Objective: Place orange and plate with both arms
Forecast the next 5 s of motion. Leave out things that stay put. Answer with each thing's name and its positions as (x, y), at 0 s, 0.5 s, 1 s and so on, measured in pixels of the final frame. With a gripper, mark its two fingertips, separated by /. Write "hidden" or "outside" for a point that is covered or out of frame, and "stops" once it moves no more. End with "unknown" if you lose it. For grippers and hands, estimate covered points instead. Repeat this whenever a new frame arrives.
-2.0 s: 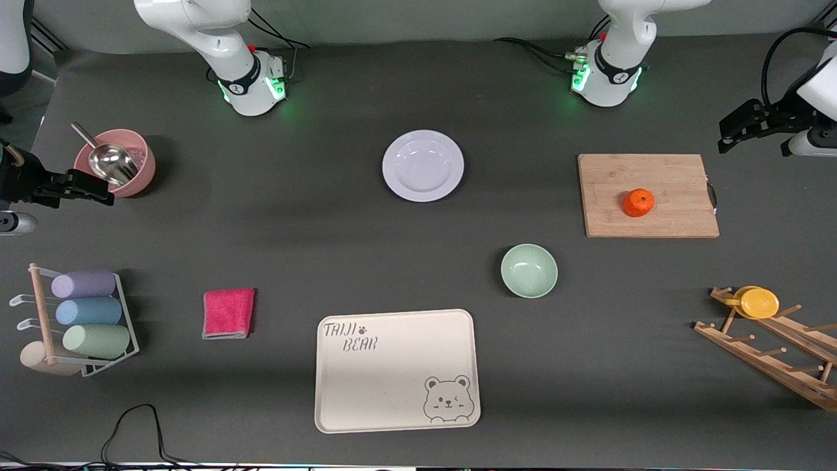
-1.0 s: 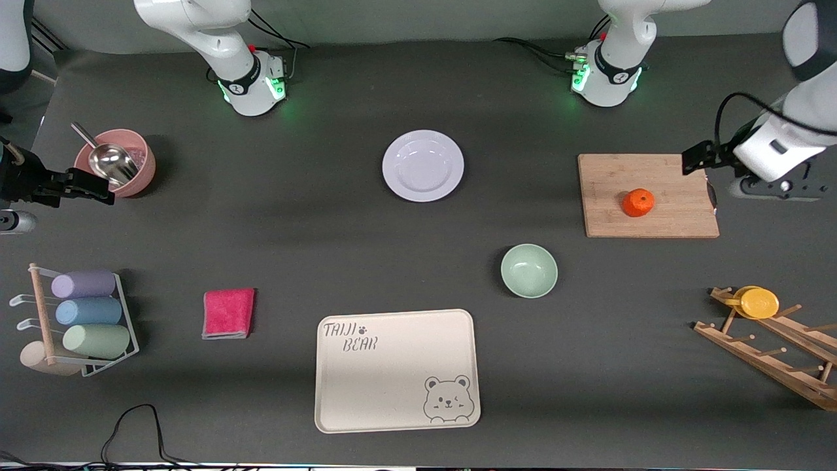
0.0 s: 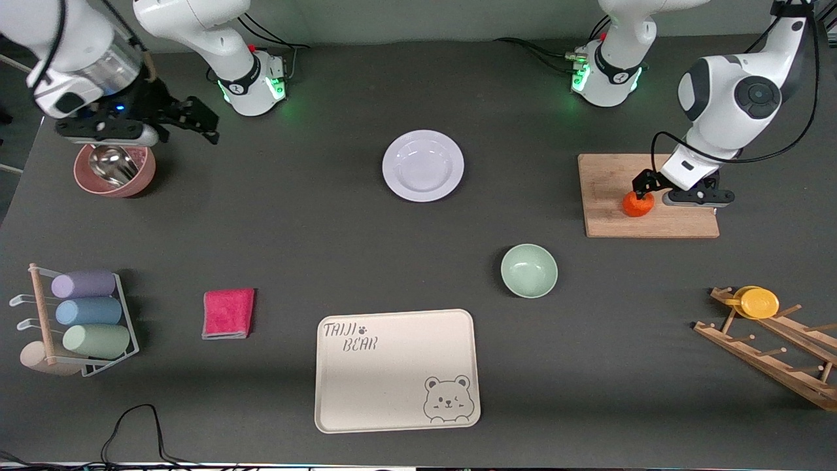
orange: (638, 203) (638, 203) (638, 203) (639, 204) (642, 203) (650, 195) (637, 160) (573, 126) (525, 133) (480, 148) (435, 163)
robot's left gripper: (639, 197)/(677, 198) (629, 202)/(664, 203) (629, 202)/(663, 201) (627, 204)/(657, 203) (629, 206)/(654, 205) (640, 196)/(667, 195) (639, 158)/(668, 160) (575, 125)/(608, 126) (459, 113)/(490, 109) (422, 141)/(448, 134) (417, 166)/(439, 157)
robot's right gripper: (171, 138)/(217, 140) (201, 131)/(244, 131) (248, 143)/(282, 137) (287, 157)/(310, 146) (310, 161)/(325, 147) (327, 169)/(337, 154) (342, 163)/(347, 147) (340, 164)/(345, 150) (340, 164)/(345, 151) stops

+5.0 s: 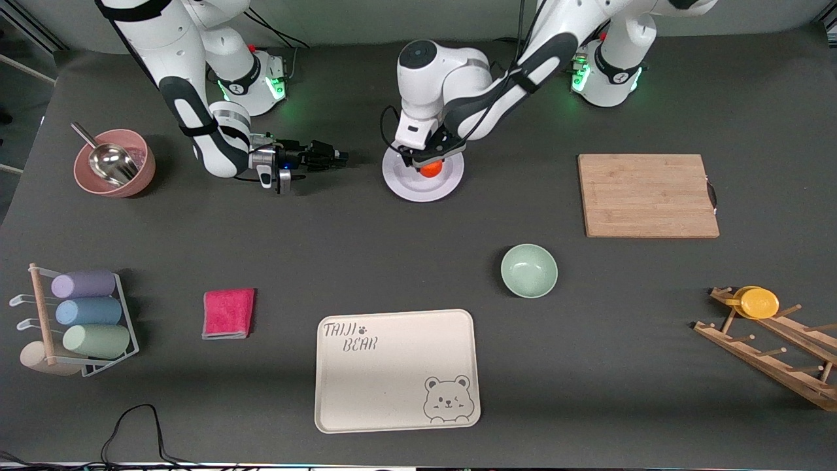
orange: (430, 165) (426, 170) (425, 171) (425, 171) hidden (425, 171) (425, 171) (425, 171) (426, 182) (418, 185) (406, 246)
pale lavender plate: (422, 166) (422, 166) (421, 167) (421, 167) (421, 167) (421, 167) (421, 167) (421, 167) (422, 176) (414, 180) (401, 241)
robot's left gripper: (417, 168)/(439, 159) (415, 174)/(435, 165) (411, 177)/(439, 164) (413, 187)/(443, 175) (433, 186)/(469, 175) (515, 201)/(560, 197) (583, 201)/(634, 201) (599, 202)/(651, 205) (647, 211)/(702, 219) (668, 200)/(724, 209) (688, 180)/(743, 189)
robot's right gripper: (346, 161)/(348, 156) (346, 162)/(348, 156) (345, 165)/(348, 160) (346, 168)/(348, 163) (348, 173)/(351, 168) (369, 173)/(372, 167) (388, 174)/(391, 168) (391, 172)/(391, 171) (389, 180)/(390, 179) (377, 181)/(377, 181) (361, 247)/(361, 246)

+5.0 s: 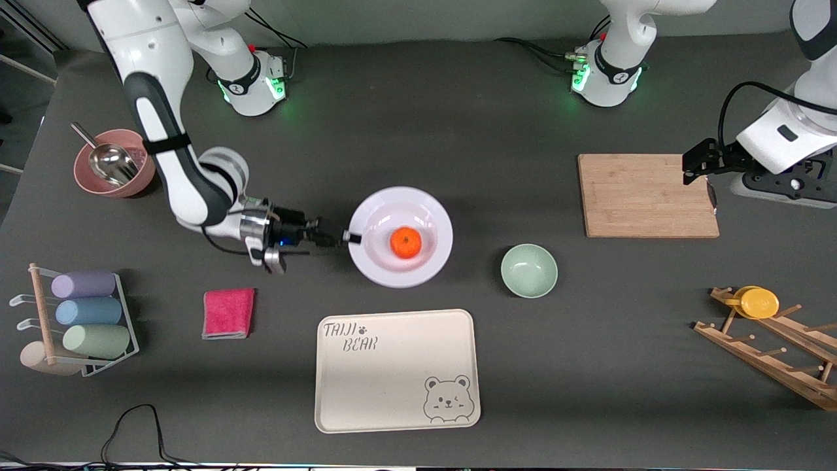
orange: (405, 242) (413, 330) (410, 366) (409, 359) stops
pale lavender plate: (400, 237) (409, 324) (404, 359) (405, 354) stops
robot's left gripper: (688, 181)/(742, 189) (687, 180)/(741, 189) (697, 173)/(753, 181) (720, 174)/(778, 179) (717, 174)/(775, 179) (719, 177)/(777, 182) (720, 179)/(779, 184) stops
robot's right gripper: (362, 242)/(362, 241) (369, 325)/(369, 325) (364, 361)/(364, 361) (367, 354)/(368, 354) (368, 352)/(369, 352) (366, 353)/(369, 351) (360, 352)/(366, 350) (329, 353)/(339, 351) (241, 341)/(266, 331) (112, 283)/(151, 274) (51, 215)/(101, 208)

